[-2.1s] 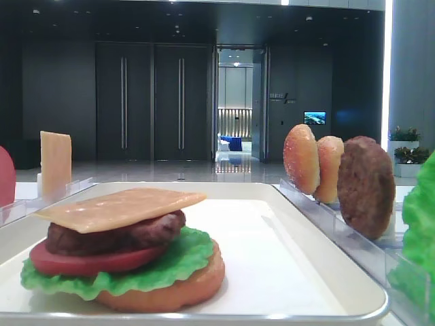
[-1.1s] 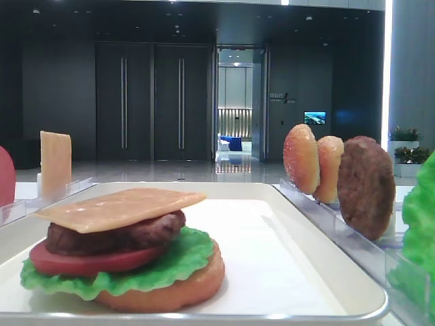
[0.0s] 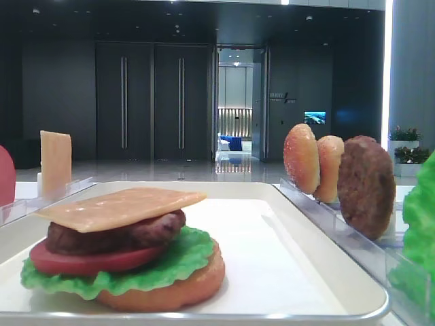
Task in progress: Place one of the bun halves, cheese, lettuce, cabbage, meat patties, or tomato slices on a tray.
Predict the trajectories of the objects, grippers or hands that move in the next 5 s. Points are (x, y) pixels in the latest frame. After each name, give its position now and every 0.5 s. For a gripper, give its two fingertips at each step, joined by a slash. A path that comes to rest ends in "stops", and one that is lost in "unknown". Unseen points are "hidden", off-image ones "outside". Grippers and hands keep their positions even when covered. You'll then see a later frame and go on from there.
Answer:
robot's right gripper: outside outside outside outside (429, 53)/outside (407, 75)/outside (356, 72)/(391, 76) (348, 73)/(384, 77) (317, 69)/(353, 74) (297, 87)/(330, 93) (282, 102)/(315, 108)

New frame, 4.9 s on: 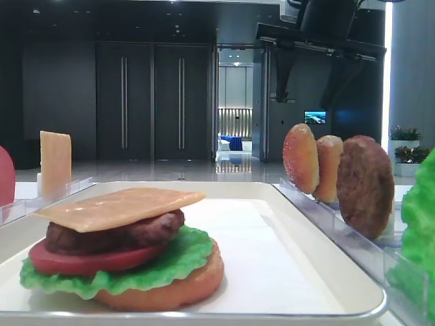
sesame top bun half: (301, 159) (301, 159) (301, 159) (301, 159) (302, 159) (301, 156) (300, 147) (291, 122) (276, 91) (272, 42) (277, 11)
robot's right gripper: (285, 101)/(317, 107) (276, 116)/(309, 122) (273, 117)/(305, 124) (274, 139)/(307, 145) (283, 141)/(308, 144) (288, 141)/(303, 143) (287, 129)/(302, 131) (274, 100)/(288, 104) (265, 73)/(279, 78) (257, 23)/(272, 31) outside

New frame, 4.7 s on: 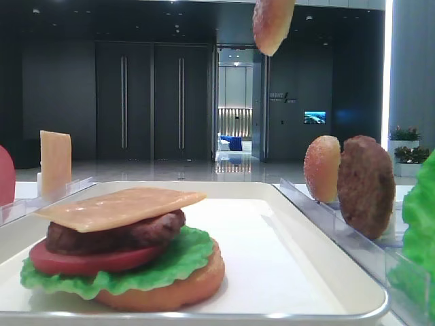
sesame top bun half: (273, 17) (281, 7) (283, 4) (263, 6) (194, 5) (129, 27) (96, 68) (82, 85) (95, 106) (106, 127) (103, 134)
robot's right gripper: outside outside outside outside outside outside/(154, 5) (89, 25)/(109, 54) (84, 30)/(105, 59) (100, 73)/(119, 99) (108, 76)/(127, 101) (106, 91)/(124, 116)

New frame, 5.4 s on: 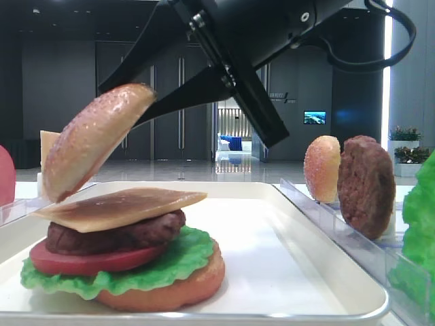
sesame top bun half: (97, 141) (89, 154) (88, 155) (96, 159) (105, 170) (111, 179) (116, 187) stops
robot's right gripper: (101, 92)/(119, 117) (94, 105)/(112, 131) (95, 104)/(117, 136) (102, 102)/(128, 140) (116, 110)/(146, 151) (124, 117)/(164, 165) (158, 107)/(202, 148) (200, 70)/(247, 102) (255, 32)/(301, 56) (359, 45)/(403, 60) outside

